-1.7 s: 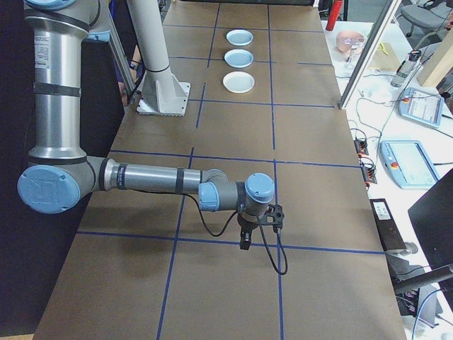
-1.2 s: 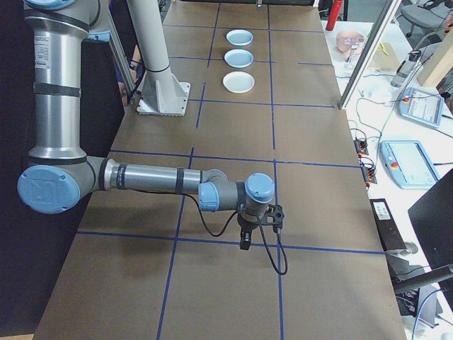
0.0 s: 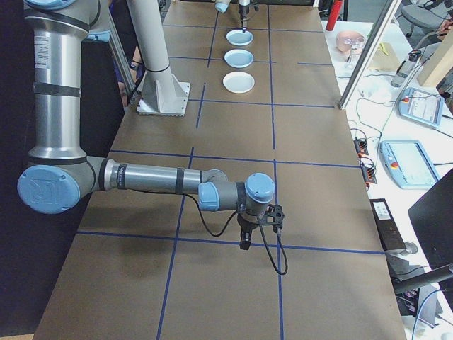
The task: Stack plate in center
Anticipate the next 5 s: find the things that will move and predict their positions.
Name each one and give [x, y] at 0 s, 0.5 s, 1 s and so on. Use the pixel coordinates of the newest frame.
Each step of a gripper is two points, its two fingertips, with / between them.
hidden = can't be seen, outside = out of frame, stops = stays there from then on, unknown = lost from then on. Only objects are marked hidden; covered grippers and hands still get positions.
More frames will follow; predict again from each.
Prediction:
pale blue plate: [239, 38] [239, 38] [239, 38] [239, 37] [240, 38] [240, 39] [239, 38] [242, 31] [243, 30] [242, 39] [242, 48]
left gripper: [244, 32]/[243, 29] [243, 34]/[242, 31] [242, 35]/[242, 32] [241, 35]/[241, 33] [241, 34]/[241, 32] [240, 33]/[240, 31] [239, 32]/[239, 30] [241, 24]/[241, 22] [241, 23]/[241, 21] [240, 31]/[240, 29] [238, 40]/[238, 38]

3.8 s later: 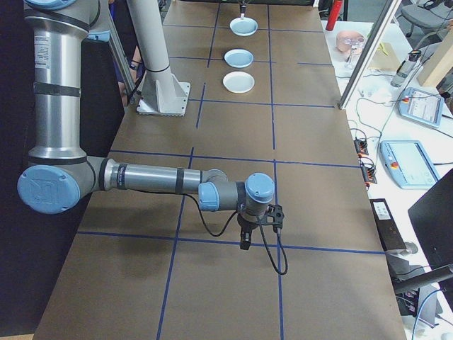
pale blue plate: [243, 26] [243, 35] [242, 43] [241, 52] [240, 54] [239, 56] stops
left gripper: [242, 19]/[242, 17] [240, 28]/[240, 25] [239, 36]/[239, 34] [237, 44]/[237, 42] [239, 47]/[239, 45] [242, 50]/[241, 48] [243, 54]/[243, 51] [241, 66]/[241, 63] [239, 75]/[239, 72] [236, 75]/[236, 73] [235, 69]/[235, 67]

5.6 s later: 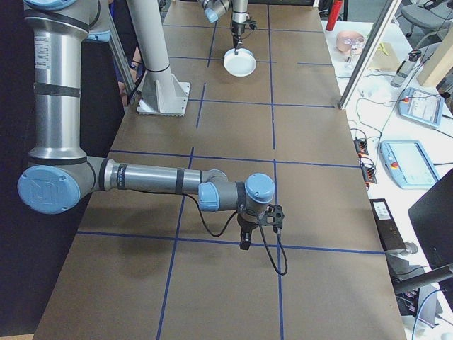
white plate: [240, 64] [239, 56] [238, 47] [238, 54] stops
left gripper: [236, 55]/[236, 52] [237, 47]/[237, 45] [237, 39]/[237, 37] [238, 38]/[238, 35] outside outside outside outside outside outside outside

